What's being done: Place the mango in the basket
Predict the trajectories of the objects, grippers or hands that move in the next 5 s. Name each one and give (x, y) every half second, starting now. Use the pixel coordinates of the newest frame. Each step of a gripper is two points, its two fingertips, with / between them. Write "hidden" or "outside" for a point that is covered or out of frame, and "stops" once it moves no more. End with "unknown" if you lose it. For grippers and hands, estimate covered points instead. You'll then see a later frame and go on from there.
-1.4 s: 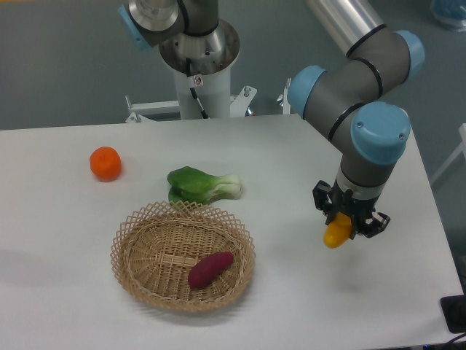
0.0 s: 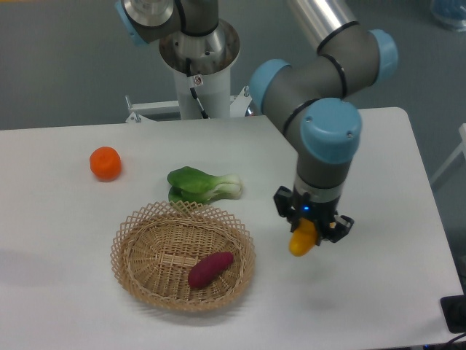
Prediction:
yellow mango: (309, 230) (250, 239) (200, 243) (169, 247) (159, 252) (164, 264) (167, 269) stops
gripper: (318, 240)/(298, 229) (253, 251)/(233, 239) (197, 253)/(181, 241) (169, 258)/(155, 246) (159, 261)/(145, 247) (161, 266)/(135, 239) (192, 265)/(162, 241) (266, 270)/(229, 249) (318, 256)/(279, 235) (346, 249)/(308, 226) (359, 240)/(321, 214)

